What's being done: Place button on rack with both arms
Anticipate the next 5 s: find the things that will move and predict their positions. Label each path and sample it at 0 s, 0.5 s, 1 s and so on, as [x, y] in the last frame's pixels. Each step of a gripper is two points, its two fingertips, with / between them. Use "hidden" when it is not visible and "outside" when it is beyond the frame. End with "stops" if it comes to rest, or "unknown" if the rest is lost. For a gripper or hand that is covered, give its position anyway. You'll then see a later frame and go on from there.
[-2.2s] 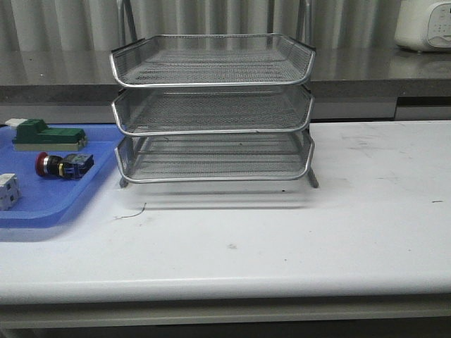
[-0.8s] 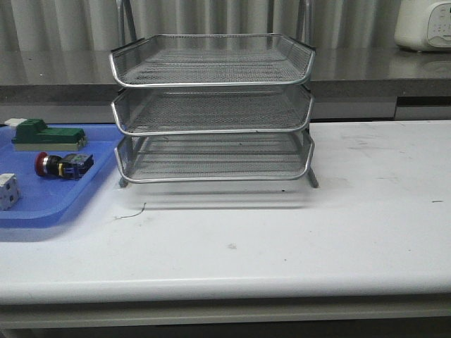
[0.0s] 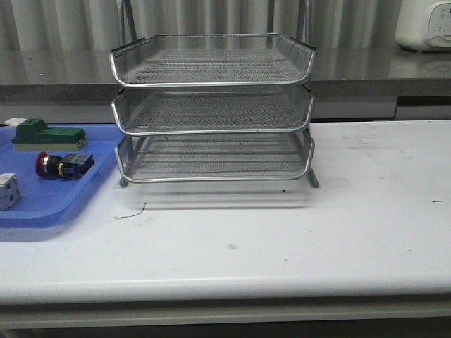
silver wire mesh tray: [213, 109] [213, 109] [213, 109] [213, 109] [213, 109] [213, 109] [213, 109] [211, 111] [210, 114] [210, 120] [209, 125]
robot's right gripper: outside outside outside [357, 98]/[385, 125] [322, 99]/[334, 119] [307, 97]/[319, 116] [299, 108]/[304, 116] [296, 113]/[299, 118] [305, 123]/[308, 128] [310, 133]/[313, 138] [316, 144]/[319, 150]

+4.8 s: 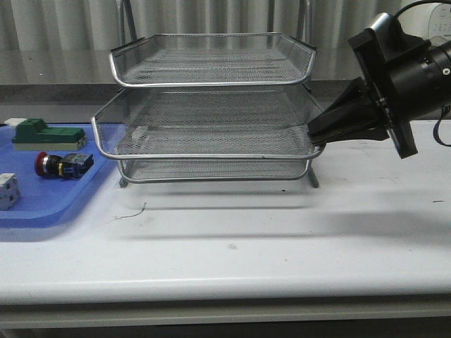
silver wire mesh tray: [209, 123] [209, 130] stops
robot's left gripper: outside outside outside outside outside outside outside outside outside outside [21, 116]/[42, 133]
robot's right gripper: [312, 138]/[316, 144] [323, 153]/[326, 159] [332, 168]/[340, 180] [348, 105]/[372, 131] [424, 20]/[424, 20] outside outside outside stops

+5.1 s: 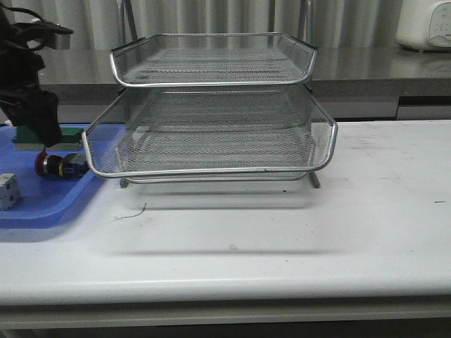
red push button switch: [64, 165] [64, 165] [64, 165] [63, 169] [41, 159] [4, 66] [21, 2] [184, 56] [204, 121] [201, 130] [202, 132]
robot's left gripper: [31, 125]/[50, 141] [67, 149]/[83, 165] [70, 157]/[86, 173] [70, 172]/[81, 184] [50, 162]/[59, 169] [2, 70]/[15, 74] outside [211, 68]/[227, 72] [216, 127]/[230, 135] [214, 124]/[232, 135] [215, 108]/[238, 119]

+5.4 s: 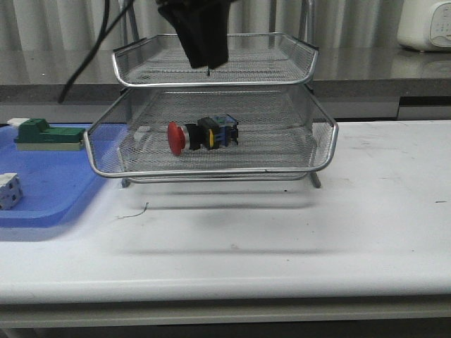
robot's left gripper: [219, 58]/[225, 59] outside outside outside stops
robot's right gripper: outside outside outside outside outside outside outside outside [221, 159]/[221, 159] [194, 213]/[194, 213] [207, 201]/[207, 201]

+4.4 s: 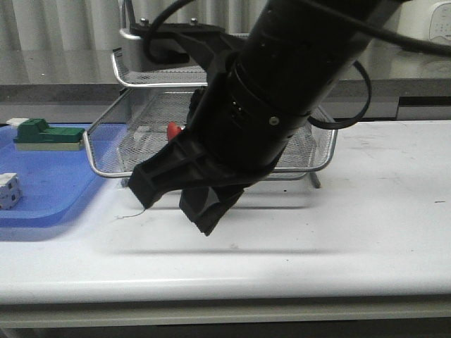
red push button switch: [203, 134] [204, 132] [206, 119] [206, 114] stops
silver wire mesh tray: [211, 132] [212, 130] [213, 120] [214, 115] stops
robot's right gripper: [190, 212]/[190, 212] [206, 207]/[207, 207] [209, 179]/[209, 179] [212, 166]/[212, 166] [232, 146]/[232, 146] [417, 76]/[418, 76] outside outside stops

